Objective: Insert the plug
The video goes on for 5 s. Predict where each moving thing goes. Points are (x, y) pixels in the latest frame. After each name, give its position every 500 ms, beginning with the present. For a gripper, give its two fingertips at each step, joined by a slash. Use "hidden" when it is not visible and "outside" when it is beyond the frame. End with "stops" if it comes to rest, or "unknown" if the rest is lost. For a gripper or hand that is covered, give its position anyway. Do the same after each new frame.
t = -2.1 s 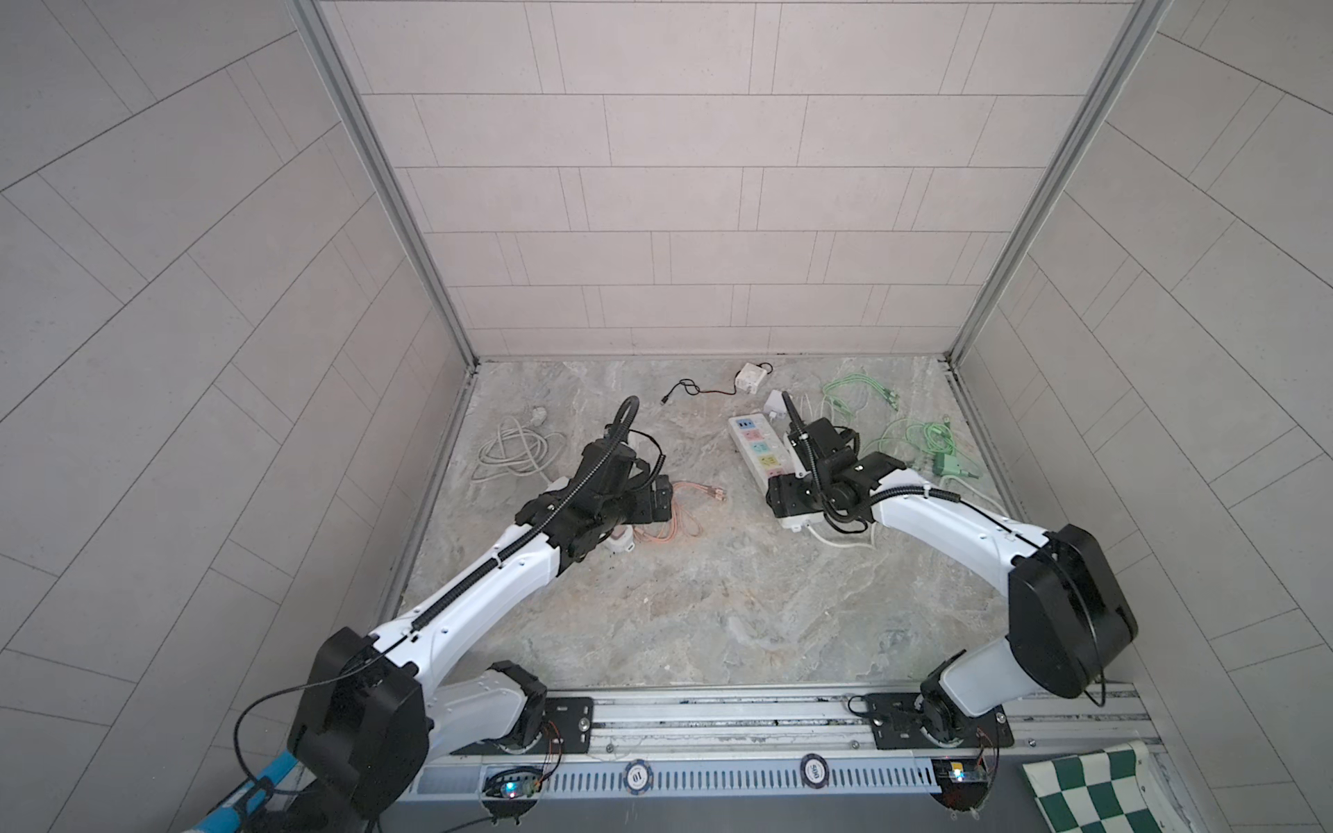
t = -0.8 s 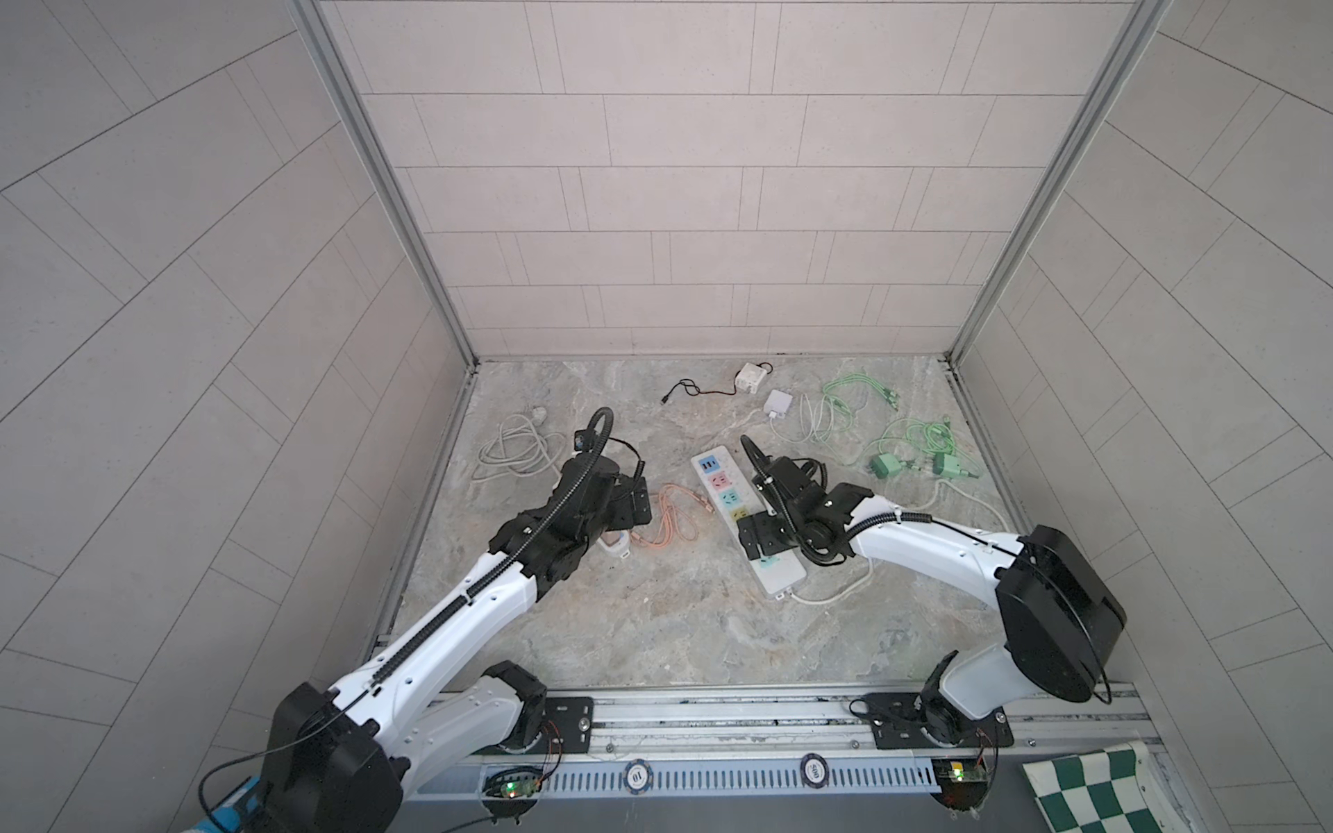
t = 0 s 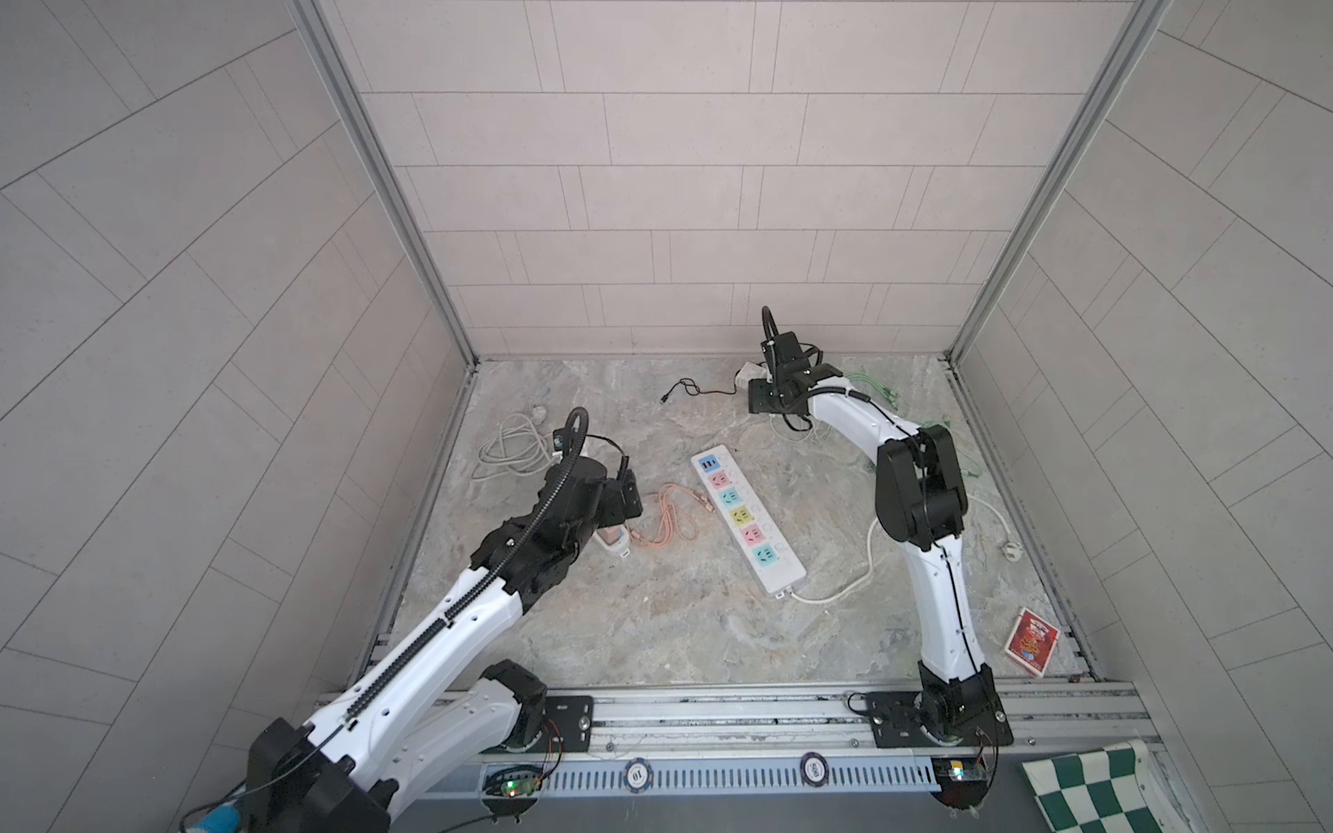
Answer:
white plug with white cable: (777, 404) (777, 404) (777, 404) hidden hidden hidden hidden hidden hidden hidden (727, 526)
left gripper: (635, 512)/(633, 485) (644, 514)/(642, 487) (651, 515)/(649, 490) (653, 516)/(653, 491) (655, 522)/(657, 497) (670, 527)/(679, 501) (690, 535)/(709, 508) (703, 541)/(715, 515) (709, 540)/(716, 516) (716, 532)/(722, 516) (720, 523)/(726, 510)
right gripper: (754, 408)/(754, 387) (760, 400)/(773, 389) (763, 411)/(779, 400) (764, 412)/(781, 402) (769, 437)/(780, 424) (756, 492)/(765, 479) (728, 528)/(740, 517) (710, 536)/(721, 524) (706, 537)/(717, 524) (708, 535)/(720, 523) (743, 515)/(763, 534)

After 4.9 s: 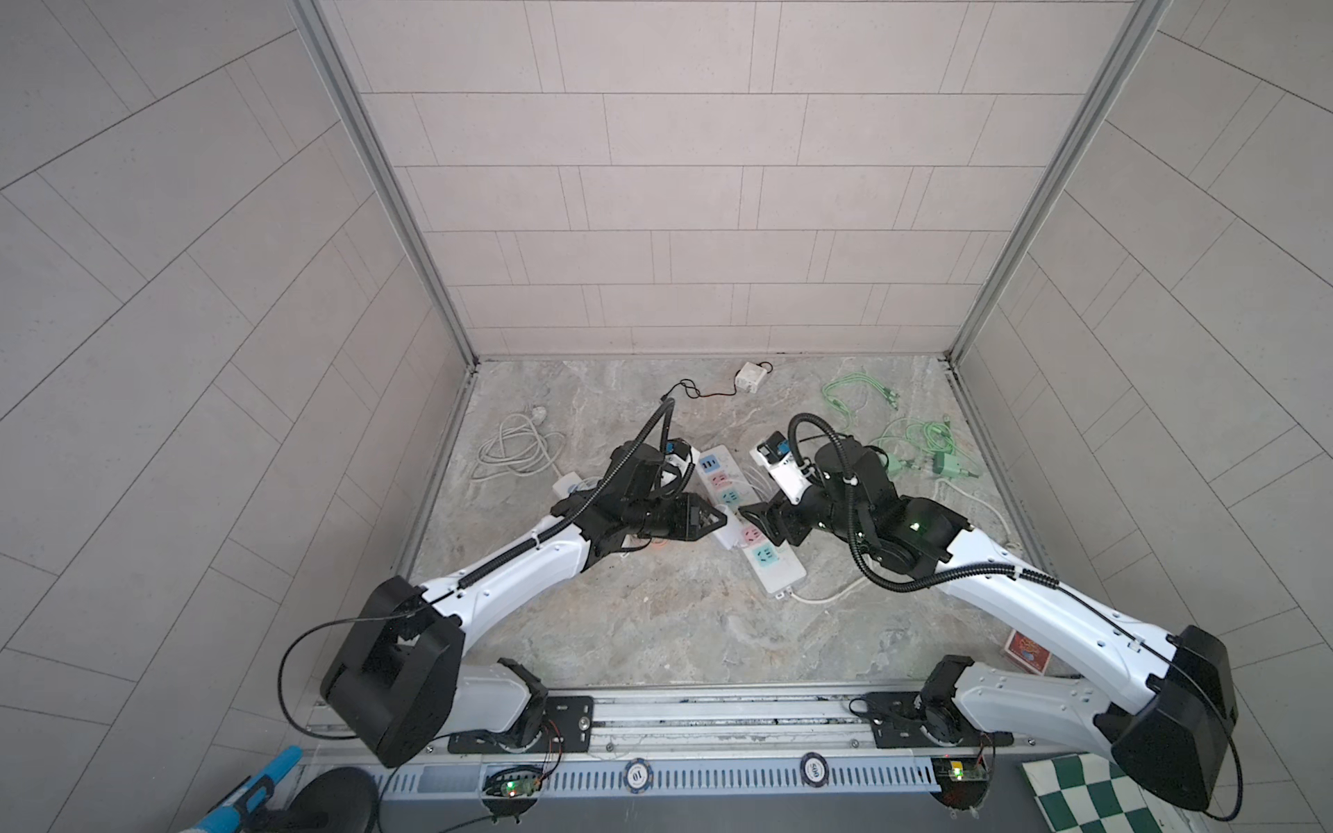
white plug with white cable: (727, 533) (727, 498) (729, 477) (723, 466) (716, 452) (719, 447) (721, 442) (723, 437) (729, 442) hidden hidden
left gripper: (721, 529)/(727, 516) (719, 498)/(725, 485) (721, 481)/(725, 469) (714, 473)/(716, 460) (706, 458)/(710, 446) (708, 455)/(712, 442) (710, 451)/(714, 439) (712, 448)/(716, 435) (675, 477)/(682, 456) (666, 492)/(674, 468) (676, 497)/(684, 475)
right gripper: (737, 512)/(758, 531) (766, 527)/(781, 544) (746, 481)/(762, 502) (742, 464)/(756, 491) (742, 475)/(758, 498) (735, 463)/(750, 485) (729, 451)/(743, 473) (723, 439)/(735, 460) (726, 442)/(738, 460) (729, 448)/(742, 465) (733, 455)/(745, 472)

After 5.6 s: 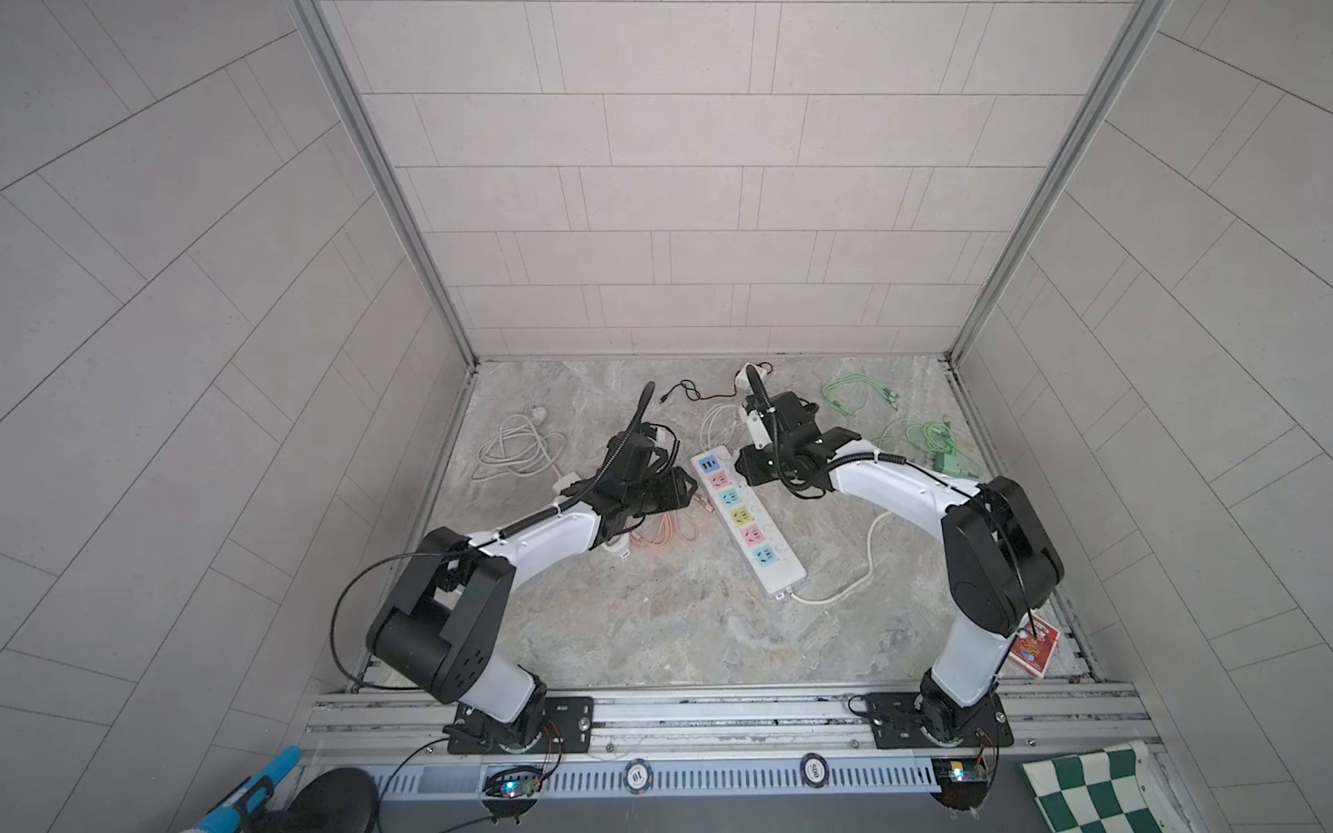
white plug with white cable: hidden hidden hidden (771, 525) (748, 469) (738, 461) hidden hidden hidden hidden hidden
left gripper: (687, 502)/(696, 483) (698, 498)/(705, 483) (710, 492)/(715, 478) (723, 490)/(729, 478) (719, 498)/(725, 486) (705, 521)/(713, 507) (709, 539)/(719, 525) (709, 554)/(719, 540) (697, 570)/(706, 554) (688, 580)/(696, 564) (686, 591)/(694, 574)
right gripper: (737, 464)/(750, 481) (774, 477)/(781, 496) (768, 507)/(779, 525) (764, 516)/(779, 532) (743, 470)/(758, 482) (734, 465)/(749, 476) stops

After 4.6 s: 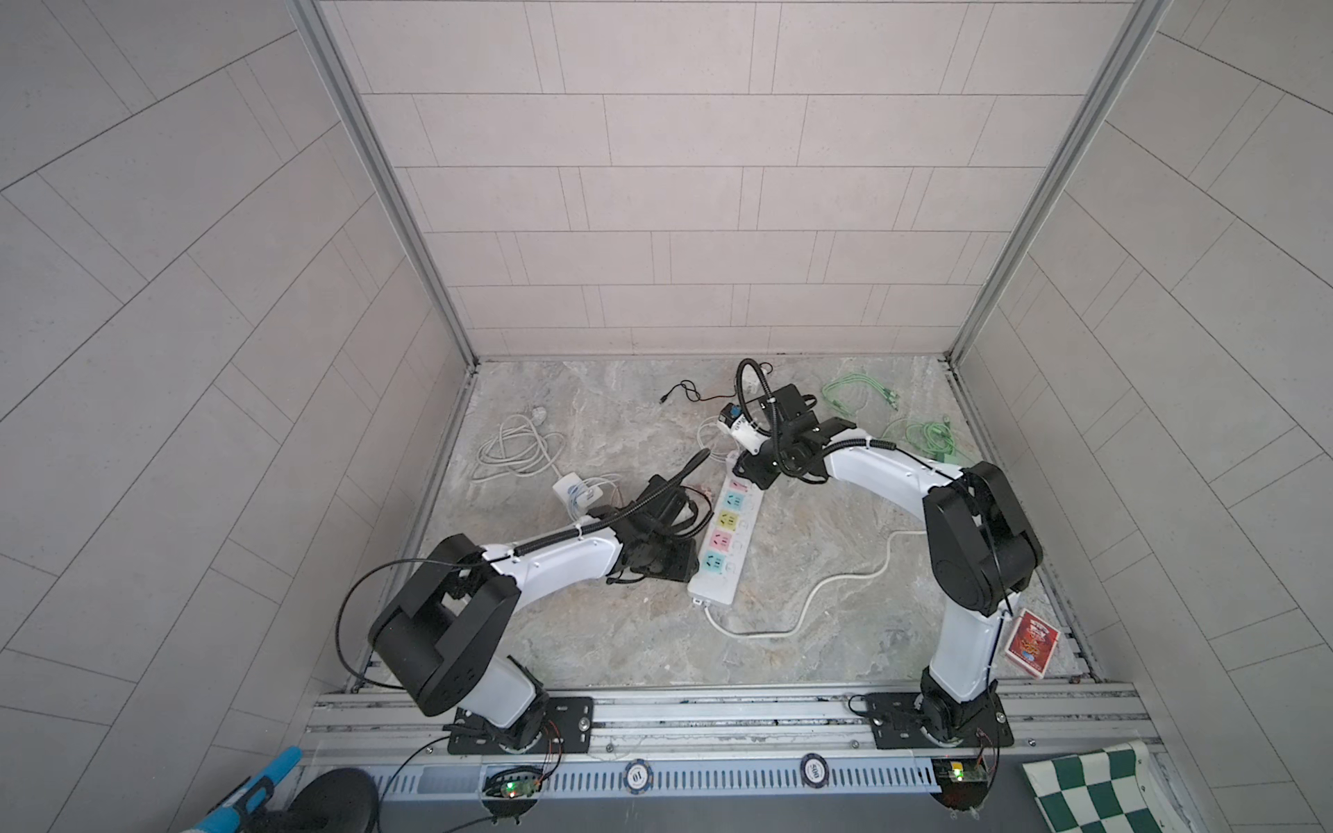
left gripper: (687, 581)/(696, 564) (686, 593)/(694, 576) (687, 600)/(697, 584) (693, 616)/(705, 599) (696, 618)/(708, 599) (688, 607)/(700, 589) (670, 586)/(682, 568) (661, 582)/(671, 562) (657, 572)/(667, 549) (659, 561)/(668, 536) (672, 537)/(680, 512)
right gripper: (733, 471)/(748, 481) (730, 467)/(744, 478) (730, 466)/(745, 477) (731, 466)/(746, 477) (733, 466)/(747, 477) (738, 466)/(753, 478) (749, 468)/(763, 483) (753, 478)/(766, 495) (757, 495)/(770, 513) (763, 511)/(775, 531) (784, 469)/(796, 491)

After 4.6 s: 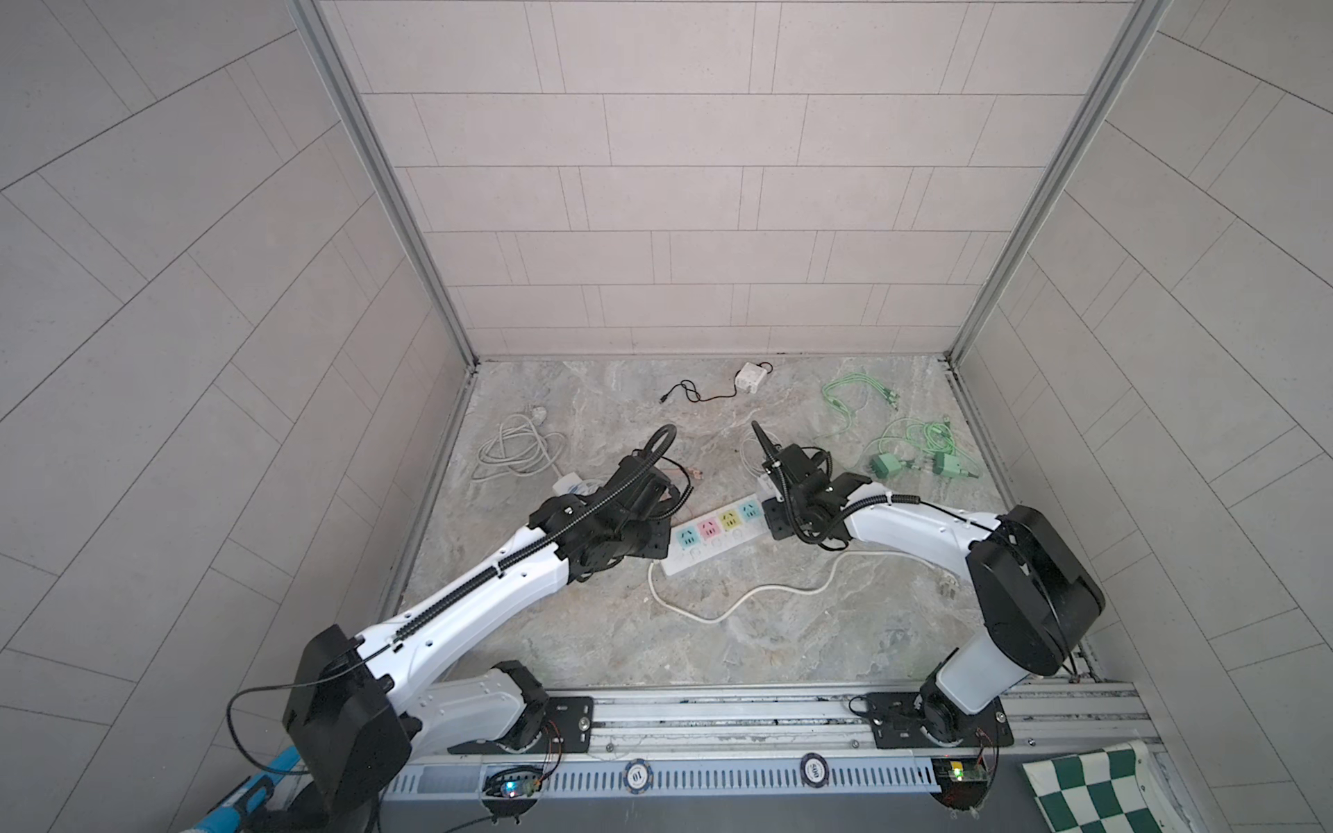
white plug with black cable: (750, 377) (750, 377) (750, 377) (750, 377) (748, 379) (739, 382) (722, 399) (712, 423) (719, 441) hidden hidden
left gripper: (660, 558)/(669, 533) (673, 530)/(681, 506) (672, 511)/(679, 489) (671, 521)/(679, 498) (672, 524)/(681, 500) (676, 518)/(684, 495) (682, 498)/(691, 474) (688, 489)/(699, 464) (700, 488)/(713, 463) (711, 480)/(725, 455) (722, 472)/(737, 447)
right gripper: (764, 514)/(777, 535) (781, 447)/(792, 469) (761, 374)/(768, 392) (750, 352)/(758, 369) (748, 354)/(756, 370) (741, 366)/(749, 381) (722, 384)/(733, 398) (716, 416)/(726, 426) (733, 431)/(742, 442) (751, 432)/(763, 444) (770, 433)/(785, 447)

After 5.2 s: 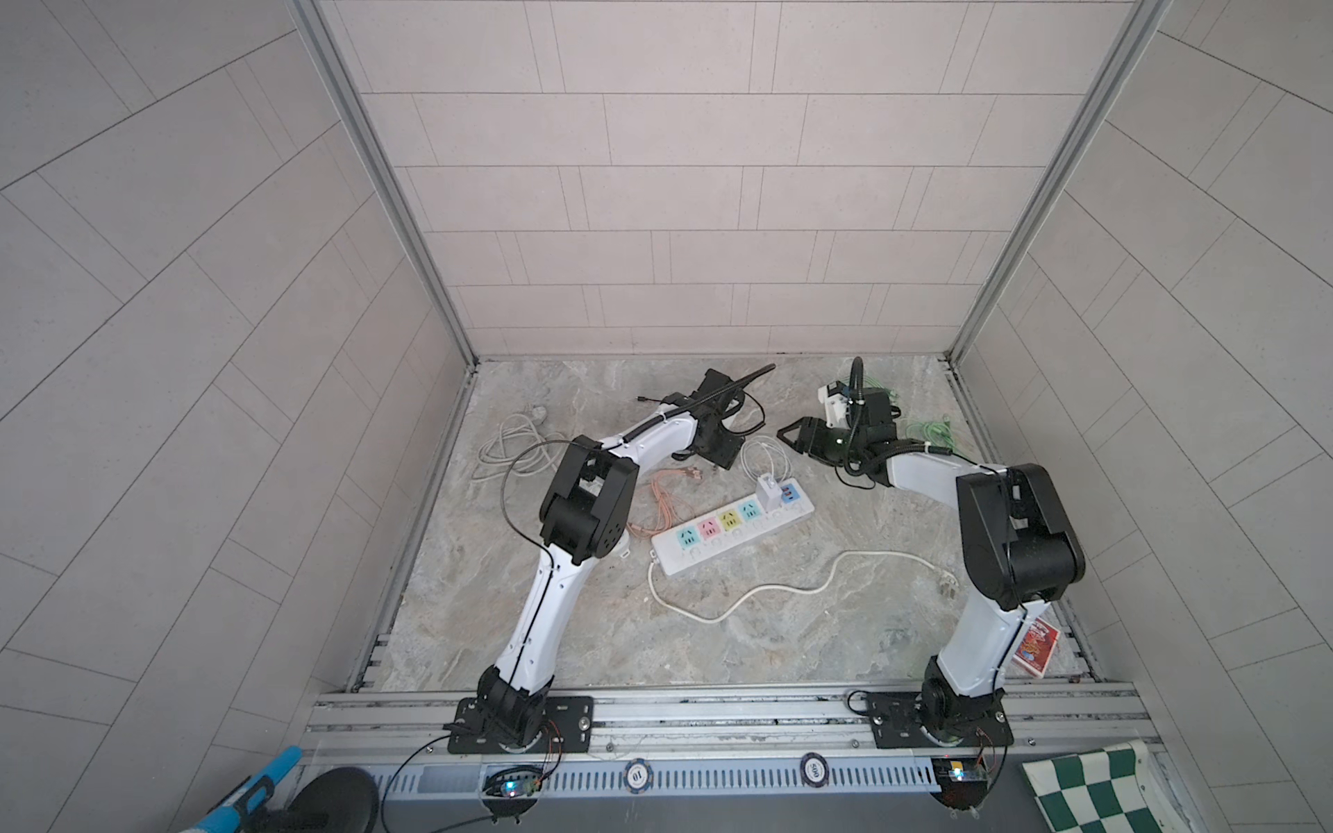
white plug with black cable: hidden hidden hidden (703, 449) (703, 456) (704, 459) (711, 459) (721, 460) (728, 465) (736, 480) (744, 494)
left gripper: (727, 469)/(742, 444) (725, 471)/(739, 446) (708, 478)/(726, 450) (698, 489)/(719, 459) (699, 499)/(720, 472) (700, 503)/(723, 476) (701, 507)/(724, 479) (699, 520)/(723, 487) (693, 536)/(716, 499) (691, 542)/(714, 503) (688, 548)/(711, 508)
right gripper: (777, 433)/(794, 448) (796, 435)/(810, 452) (777, 444)/(797, 468) (747, 456)/(768, 478) (713, 461)/(729, 476) (703, 459)/(719, 473) (706, 461)/(722, 476) (715, 460)/(729, 475) (722, 461)/(735, 477) (729, 474)/(743, 490) (737, 486)/(751, 503)

